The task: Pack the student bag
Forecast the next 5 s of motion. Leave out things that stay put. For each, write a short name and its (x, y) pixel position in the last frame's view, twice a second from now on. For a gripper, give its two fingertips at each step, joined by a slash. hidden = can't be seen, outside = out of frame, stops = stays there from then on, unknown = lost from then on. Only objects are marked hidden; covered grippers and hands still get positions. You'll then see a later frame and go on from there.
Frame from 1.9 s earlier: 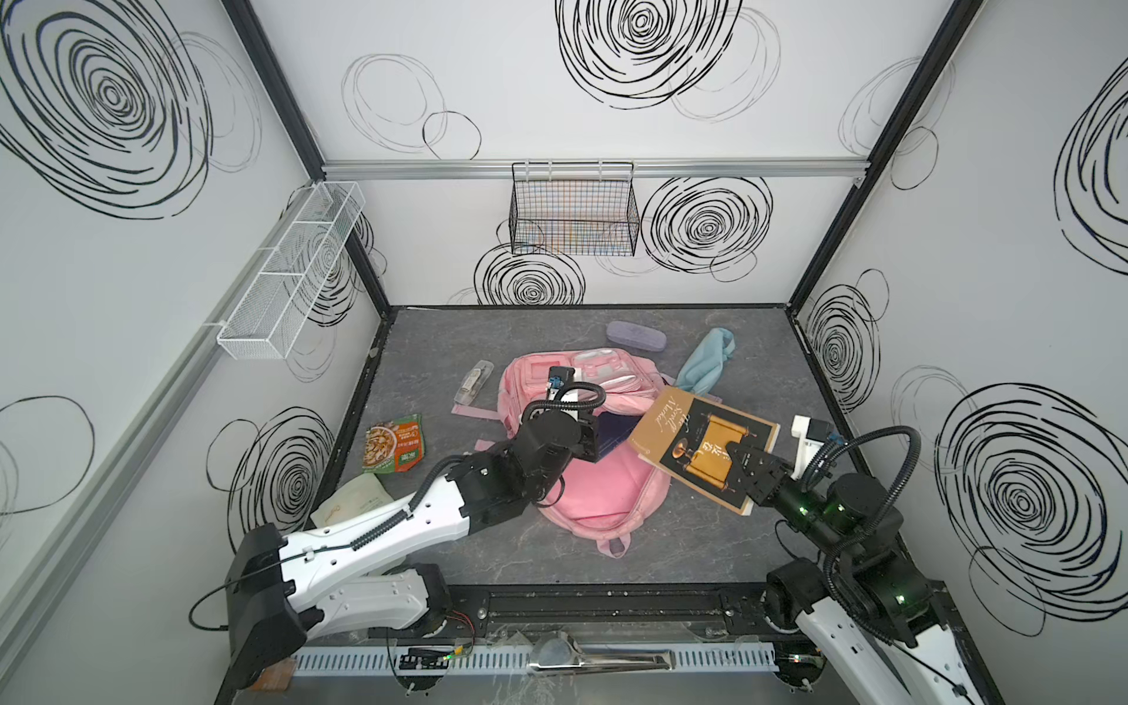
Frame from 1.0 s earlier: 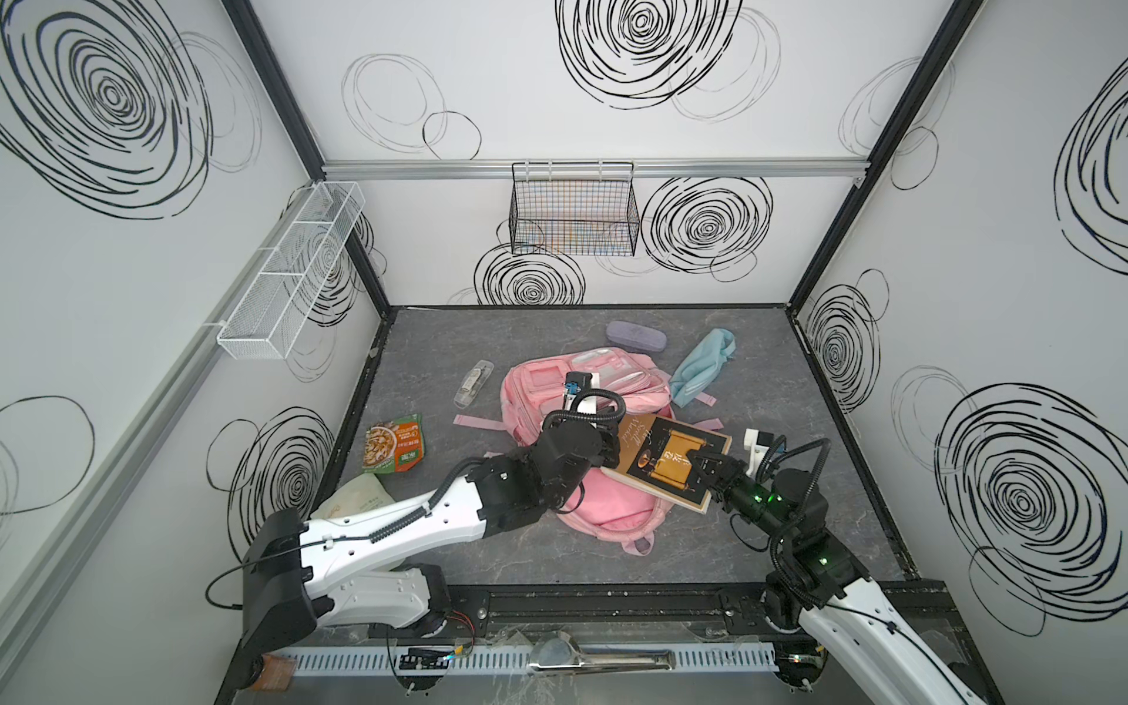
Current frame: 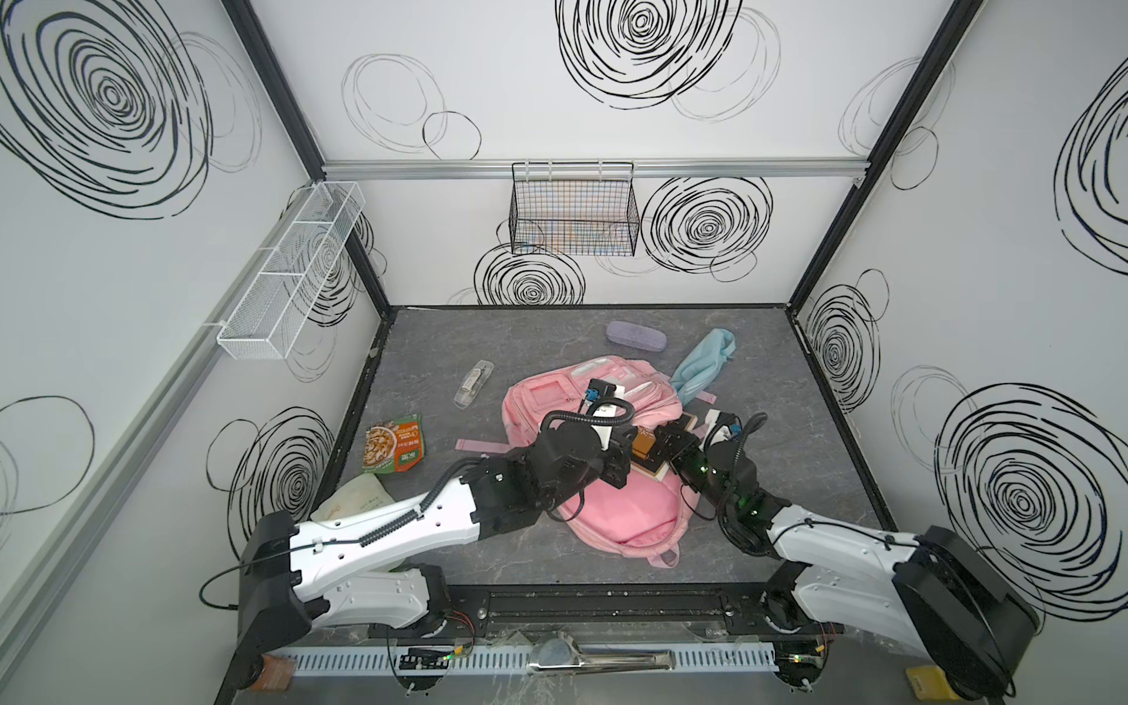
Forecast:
pink backpack: (601, 453) (600, 449) (598, 444) (594, 442) (592, 441) (592, 437) (596, 433) stops
robot's left gripper: (635, 429)/(636, 429) (624, 417)/(625, 417) (598, 398)/(619, 404) (502, 418)/(524, 412) (475, 427)/(494, 415) (462, 399)/(485, 390) (458, 377)/(485, 376) (505, 395)/(524, 417) (521, 415)/(530, 445) (530, 415)/(533, 453) (539, 424)/(540, 444)
robot's right gripper: (656, 428)/(657, 431) (627, 422)/(645, 437) (666, 453)/(689, 466) (689, 435)/(711, 445) (556, 499)/(581, 462) (561, 523)/(569, 491) (566, 492)/(567, 488) (608, 474)/(609, 469) (613, 473)/(614, 469) (618, 468)/(618, 463) (626, 465)/(627, 460)

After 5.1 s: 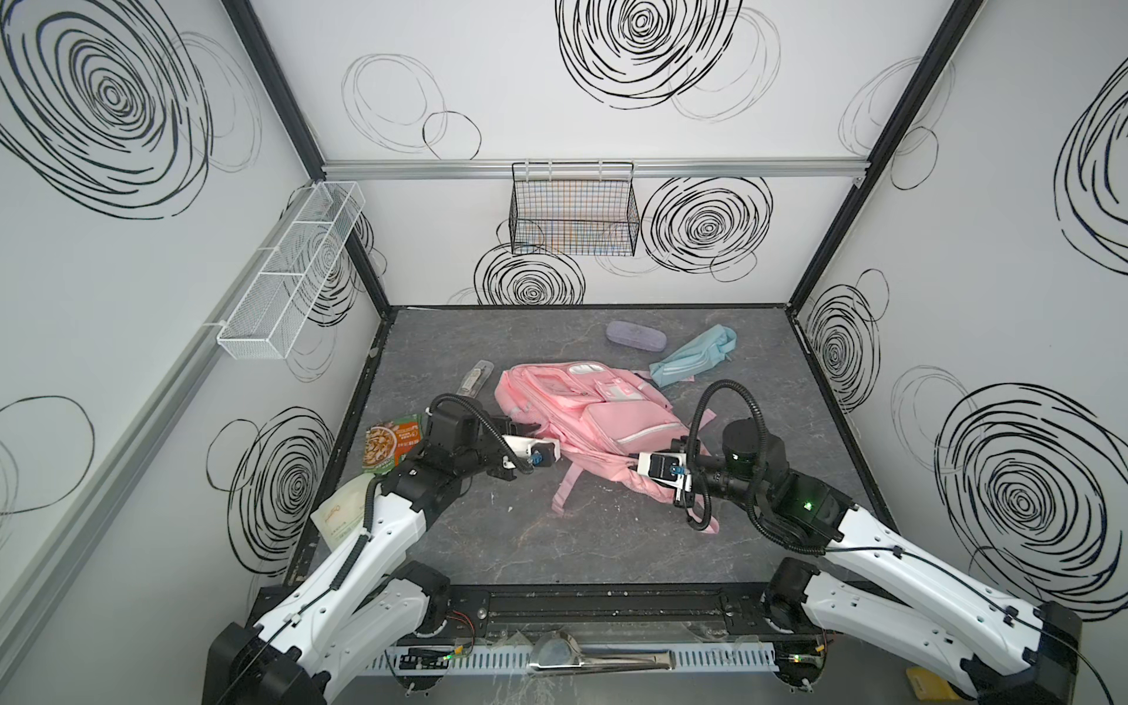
pink backpack: (596, 427) (597, 421) (611, 429) (609, 459) (583, 412) (598, 413) stops
light blue pencil pouch: (693, 356) (681, 355) (669, 358) stops
robot's left gripper: (540, 426)/(542, 442) (537, 432)/(538, 434) (545, 432)/(546, 434) (547, 426)/(548, 429) (524, 392)/(525, 394) (553, 423)/(555, 425) stops
robot's right gripper: (627, 464)/(628, 460) (626, 435)/(637, 411) (582, 462)/(597, 440) (623, 411)/(640, 397) (555, 502)/(559, 486) (554, 463)/(569, 441) (554, 445)/(572, 428) (561, 435)/(570, 426) (559, 444)/(568, 433) (559, 437)/(563, 432) (551, 439)/(561, 429)

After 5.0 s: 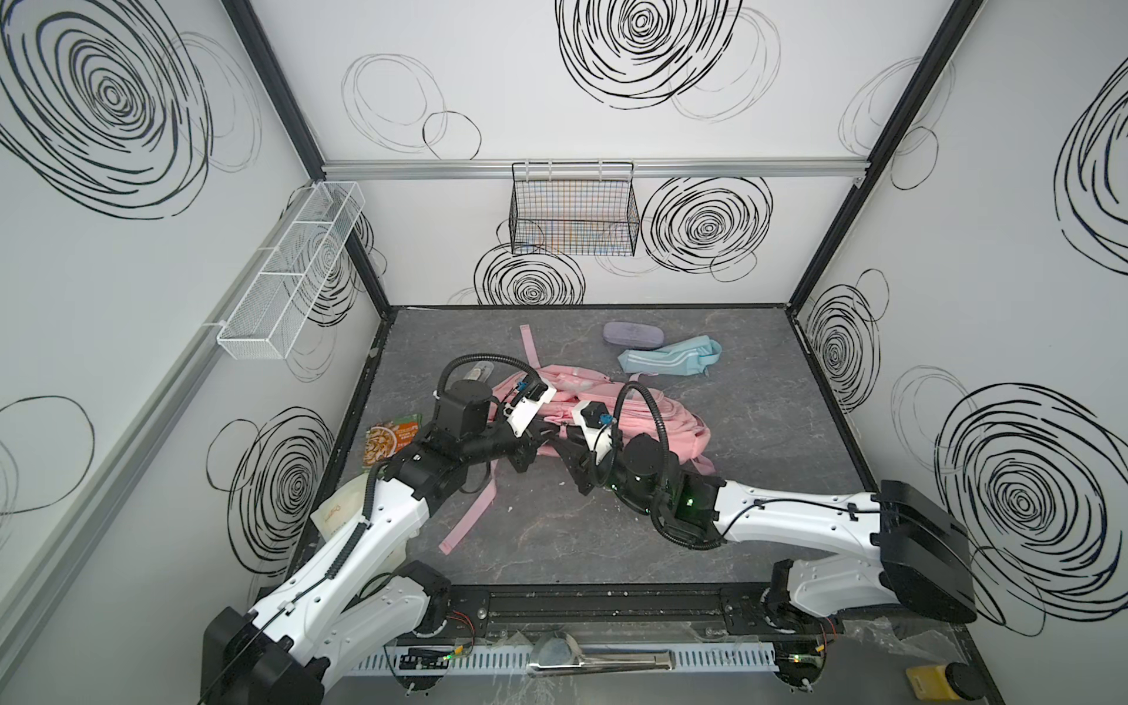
pink backpack: (601, 416) (595, 415) (589, 415) (577, 414) (568, 419) (563, 424) (564, 428) (563, 431) (564, 432) (564, 439) (567, 442)
robot's left gripper: (559, 426)/(561, 428) (557, 427)/(559, 428) (552, 424)/(554, 426) (531, 408)/(547, 426) (574, 454)/(580, 488) (583, 461)/(586, 489) (586, 461)/(588, 481) (578, 460)/(578, 462) (562, 444)/(563, 445) (595, 444)/(602, 485) (602, 468)/(604, 475)
robot's right gripper: (551, 439)/(561, 429) (559, 435)/(560, 435) (594, 451)/(594, 450) (620, 461)/(620, 461) (599, 482)/(599, 481) (597, 489)/(597, 489) (594, 497)/(594, 496) (610, 485)/(610, 484) (650, 467)/(650, 467) (623, 483)/(623, 482) (627, 483)/(627, 483)

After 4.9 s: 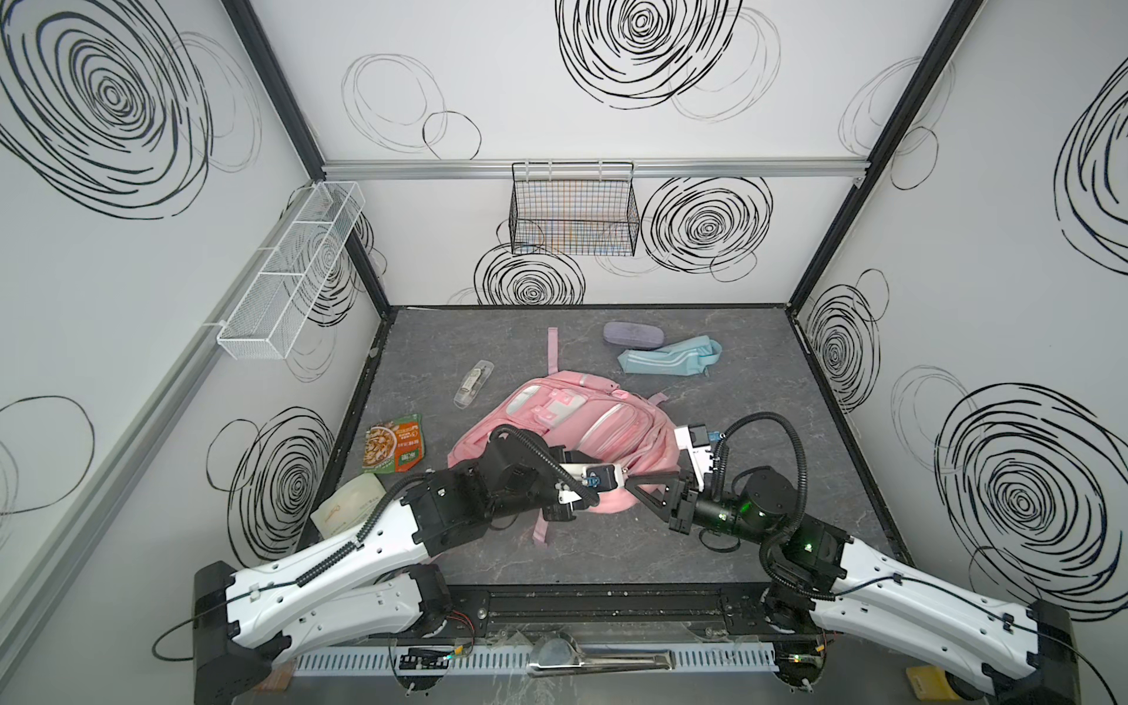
pink backpack: (567, 442) (564, 441) (555, 433) (553, 432) (553, 432) (553, 433) (551, 441) (549, 449) (546, 458) stops
robot's left gripper: (601, 460)/(605, 482) (596, 469)/(597, 470) (582, 464)/(582, 465) (581, 462)/(581, 463) (581, 467)/(581, 468) (580, 468)/(581, 469) (577, 464)/(578, 465) (560, 466)/(560, 467) (589, 440)/(600, 476) (610, 464)/(619, 488) (614, 475)/(614, 476)
robot's right gripper: (626, 485)/(626, 485) (641, 467)/(641, 467) (638, 451)/(648, 438) (610, 482)/(622, 465) (607, 470)/(617, 456) (601, 471)/(604, 468) (626, 451)/(627, 451) (648, 445)/(648, 445) (629, 472)/(629, 471) stops

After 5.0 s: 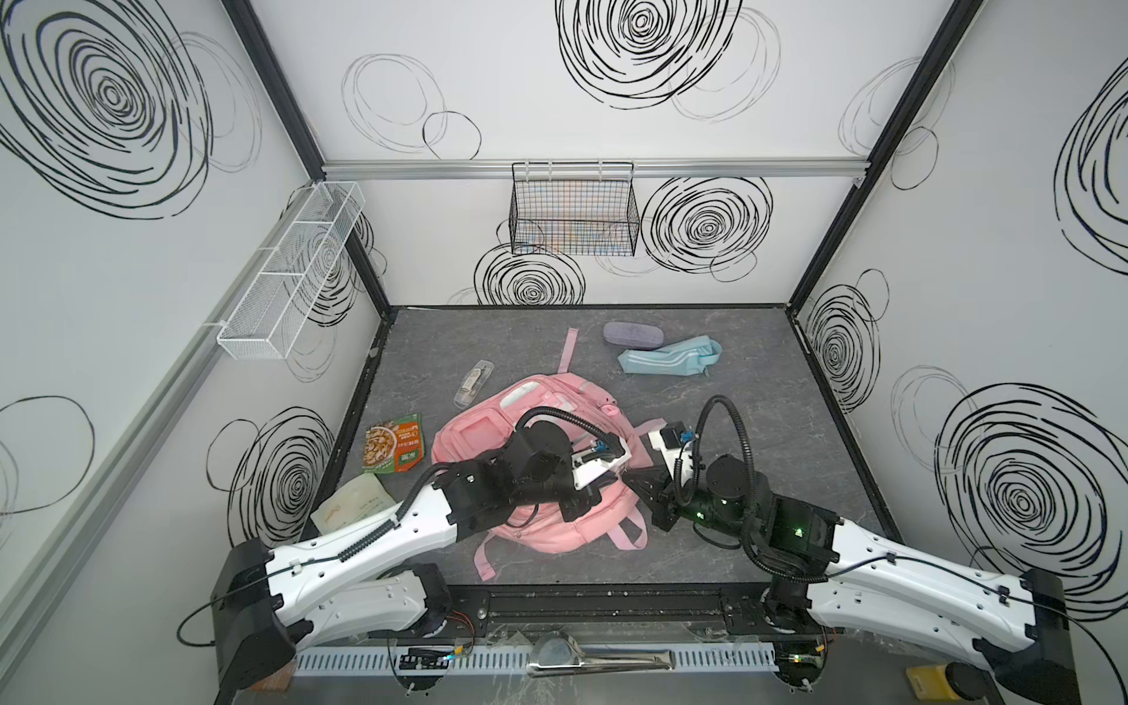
pink backpack: (543, 460) (550, 457) (562, 449) (573, 438) (576, 441) (587, 451) stops
robot's left gripper: (614, 475)/(614, 476) (599, 478)/(599, 479) (573, 475)/(573, 476) (556, 481)/(556, 481) (556, 484)/(556, 485) (572, 461)/(579, 489) (579, 438)/(593, 458) (578, 445)/(592, 453) (575, 470)/(587, 472) stops
robot's right gripper: (623, 475)/(624, 475) (643, 454)/(644, 453) (664, 446)/(664, 445) (668, 446)/(669, 446) (664, 442)/(665, 442) (679, 432)/(699, 432) (669, 431)/(687, 426) (641, 431)/(655, 423) (643, 439)/(654, 433) (645, 442)/(651, 439) (651, 447)/(656, 446)

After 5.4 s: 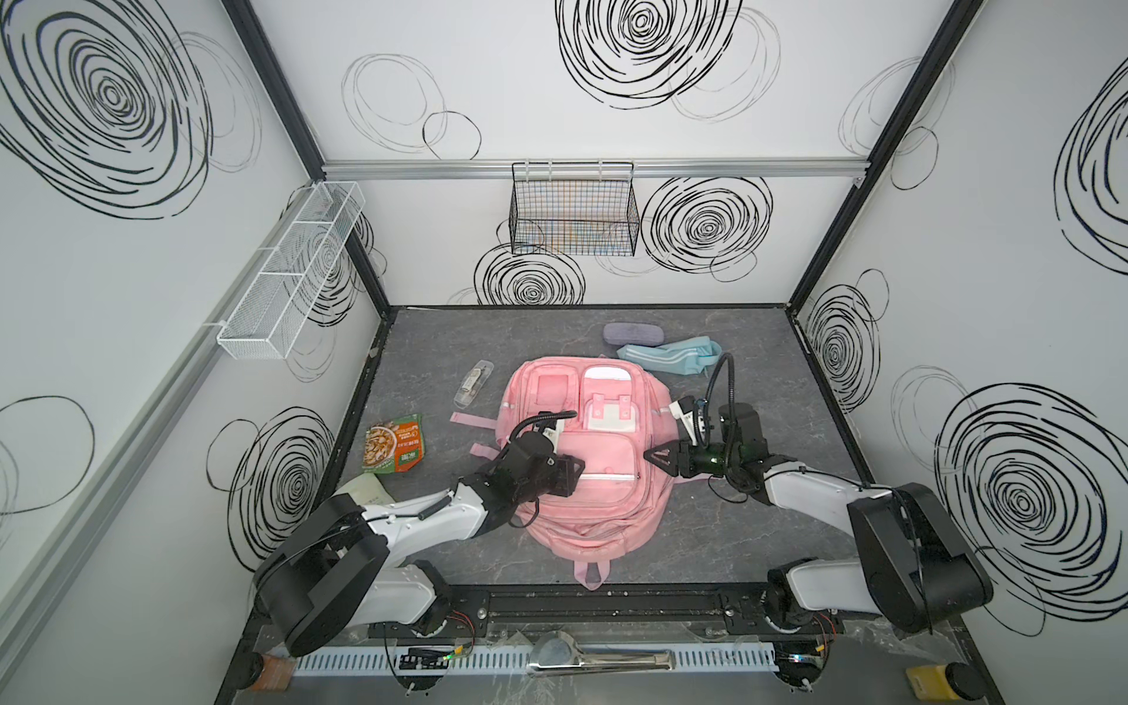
robot's left gripper: (571, 463)/(584, 464) (572, 465)/(585, 467) (572, 464)/(586, 466) (574, 464)/(587, 466) (576, 464)/(589, 466) (580, 466)/(593, 467) (579, 463)/(593, 466) (599, 458)/(615, 466) (616, 469)/(639, 483) (627, 472)/(629, 473) (622, 468)/(626, 470)

